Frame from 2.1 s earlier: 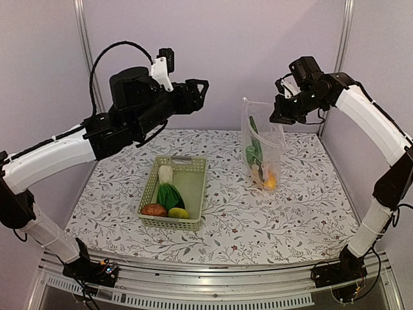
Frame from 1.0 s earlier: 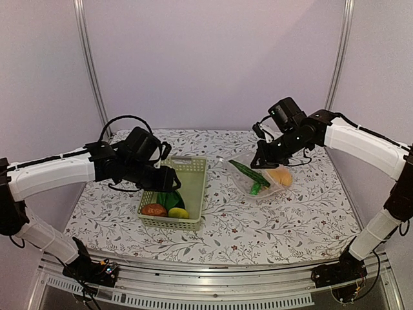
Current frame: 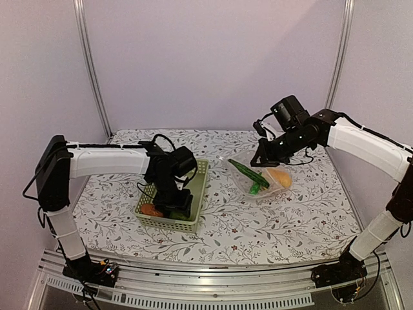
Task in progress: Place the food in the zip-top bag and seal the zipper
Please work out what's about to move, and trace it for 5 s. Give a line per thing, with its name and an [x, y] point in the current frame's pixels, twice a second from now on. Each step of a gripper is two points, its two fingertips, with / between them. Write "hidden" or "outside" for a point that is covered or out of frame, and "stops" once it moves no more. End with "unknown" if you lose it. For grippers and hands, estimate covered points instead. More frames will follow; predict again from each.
clear zip-top bag: [257, 174] [252, 169] [250, 166] [248, 166] [240, 161] [245, 155] [246, 158] [246, 135] [255, 144] [256, 148] [252, 151]
bok choy: [170, 192] [176, 188] [180, 191] stops
yellow-green mango: [179, 214] [190, 189] [206, 142] [230, 129] [238, 157] [245, 162] [243, 164] [250, 145] [255, 166] [258, 172] [254, 175]
reddish-brown potato: [152, 210] [158, 210] [162, 207] stops
dark green cucumber: [249, 173] [244, 168] [242, 164] [237, 161] [235, 163] [237, 158] [236, 159] [241, 142] [254, 155] [257, 160] [254, 162]
orange-yellow pepper: [279, 178] [277, 184] [274, 185] [269, 185] [257, 188] [262, 182] [262, 182] [231, 162] [253, 179] [260, 181] [258, 183]
small green vegetable: [255, 189] [251, 183] [246, 183] [241, 179] [229, 172] [236, 174] [234, 175] [238, 145] [246, 159] [247, 167] [244, 170]
robot's left gripper: [172, 215]/[189, 217] [182, 183]/[197, 184] [196, 139]/[210, 139] [221, 128]/[234, 128] [230, 140]/[249, 145] [212, 113]/[232, 115] [218, 148]/[227, 149] [242, 104]/[242, 104] [244, 116]/[245, 116] [218, 131]/[236, 132] [161, 184]/[181, 187]
robot's right gripper: [252, 165]/[252, 165] [249, 155]/[249, 155] [246, 149]/[246, 149] [244, 141]/[244, 141] [246, 130]/[246, 130] [249, 134]/[249, 134] [246, 137]/[246, 137] [259, 127]/[259, 127] [263, 123]/[263, 123] [265, 132]/[265, 132] [260, 132]/[260, 132]

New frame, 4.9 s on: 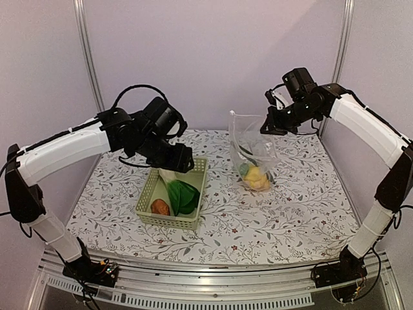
reddish-brown potato: [160, 207] [160, 207] [160, 207] [162, 208] [168, 191] [191, 147] [233, 105] [243, 154] [241, 164] stops
dark green cucumber: [254, 162] [254, 164] [254, 165] [254, 165] [254, 165] [254, 165] [254, 165] [256, 167] [255, 168] stops
small green vegetable: [245, 170] [243, 171] [242, 172] [242, 172] [243, 172] [243, 172] [243, 172] [248, 178] [245, 177] [245, 177] [247, 179]
robot's left gripper: [174, 163]/[193, 166] [150, 200]/[170, 202] [148, 201]/[168, 202] [153, 205]/[171, 207] [157, 197]/[172, 199] [176, 141]/[191, 140] [225, 91]/[238, 91] [230, 109]/[251, 112] [176, 127]/[193, 124] [162, 168]/[178, 160] [159, 174]/[178, 165]

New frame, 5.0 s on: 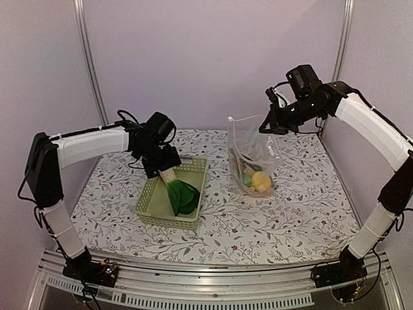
bok choy: [180, 191] [181, 192] [182, 160] [173, 161] [180, 172] [184, 176] [185, 176] [185, 176] [185, 176] [185, 172] [187, 144]
yellow-green mango: [260, 180] [259, 181] [261, 181] [265, 183] stops
small green vegetable: [247, 180] [245, 181] [246, 178] [251, 183] stops
robot's left gripper: [160, 174]/[178, 166] [172, 186]/[181, 182] [179, 154]/[183, 152] [177, 153]/[180, 155] [178, 169]/[179, 176] [184, 153]/[189, 173] [173, 135]/[193, 129] [168, 188]/[176, 171] [168, 181]/[171, 162] [173, 178]/[174, 170] [175, 133]/[175, 132]

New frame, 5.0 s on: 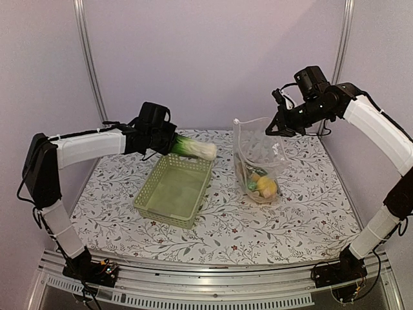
clear zip-top bag: [259, 160] [257, 158] [255, 156] [252, 156] [251, 158] [252, 155] [251, 156] [250, 158] [247, 160] [246, 144] [258, 143]
bok choy: [186, 146] [211, 120] [235, 95] [246, 106] [246, 119] [248, 141] [249, 158] [248, 161] [242, 163] [242, 140] [257, 143]
yellow-green mango: [266, 185] [264, 183] [262, 181] [258, 179] [258, 181] [263, 176] [263, 175] [260, 179] [259, 177] [257, 164] [272, 165]
dark green cucumber: [262, 175] [260, 173] [257, 171] [254, 170] [255, 172] [259, 168] [258, 168] [256, 172] [255, 170] [255, 158] [269, 160]
orange-yellow pepper: [267, 191] [265, 189] [263, 187] [259, 186] [259, 189] [263, 185] [262, 185] [259, 188] [258, 187] [255, 175] [268, 178]
small green vegetable: [252, 185] [250, 183] [248, 180] [242, 176] [241, 177] [246, 178] [247, 181] [244, 184] [241, 184] [238, 167] [254, 165]
robot's left gripper: [175, 137]/[175, 136] [195, 88]/[196, 87] [229, 52]/[230, 52] [245, 98]/[246, 98] [233, 102]/[252, 107] [210, 89]/[235, 93] [214, 129]/[228, 129] [223, 139]/[235, 138] [226, 139]/[232, 139] [225, 132]/[225, 132] [237, 107]/[237, 107]
robot's right gripper: [267, 133]/[267, 133] [268, 126]/[268, 126] [264, 129]/[264, 129] [259, 122]/[259, 122] [257, 119]/[257, 119] [257, 125]/[257, 125] [255, 122]/[255, 122] [253, 129]/[253, 129] [248, 130]/[248, 130] [242, 120]/[242, 120] [268, 104]/[268, 104]

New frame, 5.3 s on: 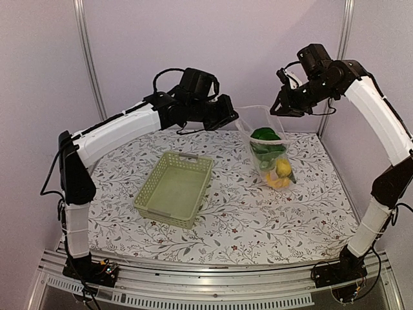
clear zip-top bag: [266, 143] [258, 147] [257, 148] [258, 167] [260, 187] [255, 216] [257, 212] [259, 208] [255, 208] [250, 199] [246, 171]
bok choy: [267, 147] [259, 153] [258, 156] [261, 171] [263, 187] [261, 212] [262, 209] [262, 207] [260, 206] [255, 199] [249, 172]
yellow-green mango: [282, 167] [264, 173] [263, 174] [258, 196] [253, 218] [253, 243] [255, 239] [256, 239] [255, 238] [254, 227] [249, 189]
reddish-brown potato: hidden [240, 162] [240, 163] [233, 177] [225, 192] [212, 220] [215, 218] [218, 216] [214, 219] [208, 218] [212, 198]
dark green cucumber: [278, 163] [260, 165] [259, 166] [253, 183] [246, 201] [239, 228] [243, 227] [248, 226] [247, 226] [247, 219] [240, 184]
orange-yellow pepper: [277, 180] [258, 181] [257, 181] [245, 200] [234, 219] [231, 248] [234, 248] [236, 248] [237, 248] [239, 240] [249, 195]
small green vegetable: [265, 165] hidden hidden hidden hidden hidden hidden hidden hidden hidden [252, 186]
robot's left gripper: [236, 116]/[236, 116] [240, 115]/[240, 115] [241, 116]/[241, 116] [238, 117]/[242, 113] [203, 111]/[214, 113] [216, 149]/[225, 155] [238, 155]/[241, 161] [248, 162]/[245, 169] [252, 171]/[250, 173] [242, 151]/[242, 151] [242, 149]/[242, 149]
robot's right gripper: [272, 112]/[277, 113] [262, 132]/[268, 132] [247, 139]/[254, 136] [248, 138]/[248, 138] [263, 134]/[263, 134] [266, 179]/[266, 179] [260, 164]/[260, 164] [258, 172]/[258, 172] [257, 179]/[257, 179] [269, 167]/[269, 167] [260, 133]/[267, 130]

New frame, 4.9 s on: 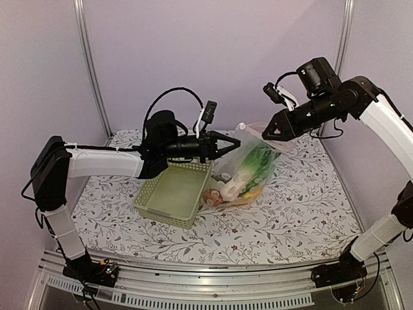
clear zip-top bag: [245, 169] [247, 177] [243, 182] [234, 189] [231, 190] [231, 190] [230, 190] [228, 190] [220, 188] [212, 189] [209, 188]
light green plastic basket: [174, 189] [173, 189] [171, 190] [167, 189] [165, 189] stops
bok choy: [249, 171] [250, 179] [248, 187] [240, 192] [236, 197] [236, 197] [236, 197] [235, 197] [228, 195] [221, 195] [219, 194]
yellow-green mango: [249, 188] [248, 195] [243, 204] [236, 211] [232, 218] [232, 218] [232, 218] [232, 218] [228, 217] [224, 218] [223, 217]
reddish-brown potato: [212, 197] [211, 203] [206, 204] [196, 205] [192, 207] [192, 207] [191, 209] [190, 211] [186, 212] [183, 212] [181, 212]
dark green cucumber: [240, 183] [239, 190] [234, 195] [225, 201] [223, 204] [223, 204] [222, 204] [221, 205] [213, 204] [206, 205] [205, 204]
orange-yellow pepper: [248, 194] [248, 201] [243, 210] [236, 218] [232, 223] [232, 223] [233, 224] [233, 224] [229, 223] [224, 223] [223, 223]
small green vegetable: [252, 185] [251, 194] [247, 201] [240, 207] [236, 212] [236, 212] [237, 212] [237, 212] [231, 209] [226, 209] [224, 208]
robot's left gripper: [240, 144]/[240, 144] [241, 153]/[241, 153] [228, 154]/[228, 154] [212, 154]/[212, 154] [207, 144]/[209, 151] [211, 147]/[211, 147] [209, 150]/[209, 150] [207, 150]/[207, 150] [187, 149]/[187, 149] [174, 149]/[174, 149] [172, 149]/[172, 149]
robot's right gripper: [264, 137]/[269, 135] [242, 135]/[250, 124] [233, 150]/[238, 138] [216, 155]/[216, 155] [216, 149]/[216, 149] [215, 151]/[218, 146] [206, 147]/[209, 143] [206, 147]/[206, 145] [211, 152]/[212, 151] [237, 165]/[238, 164] [254, 173]/[255, 171]

